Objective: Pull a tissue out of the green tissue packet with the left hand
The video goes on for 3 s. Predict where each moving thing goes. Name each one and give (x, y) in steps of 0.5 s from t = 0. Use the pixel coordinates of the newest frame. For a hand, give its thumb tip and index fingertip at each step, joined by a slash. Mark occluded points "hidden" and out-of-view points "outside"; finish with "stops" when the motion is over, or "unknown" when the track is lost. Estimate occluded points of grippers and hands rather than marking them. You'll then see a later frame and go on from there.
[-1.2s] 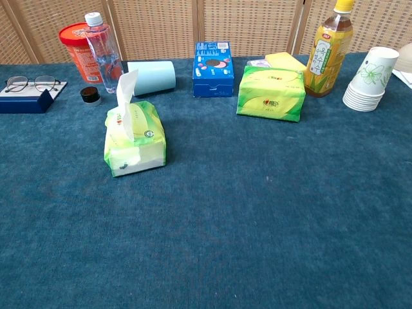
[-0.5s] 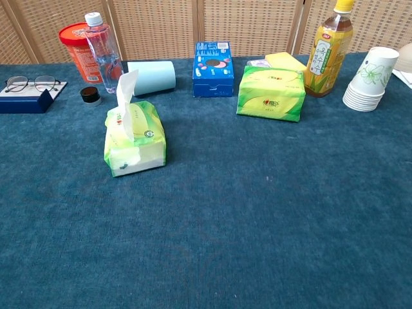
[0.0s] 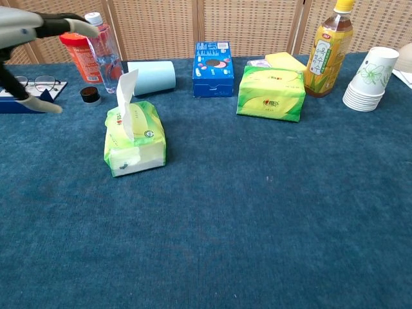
white tissue: (127, 103) (127, 103) (128, 106) (88, 71) (62, 129) (42, 210) (22, 252)
open green tissue packet: (135, 139) (135, 139) (135, 138) (123, 142) (115, 144) stops
left robot hand: (61, 110)/(97, 33) (107, 117)/(152, 53) (111, 97)/(104, 89) (55, 59)/(44, 46) outside outside outside

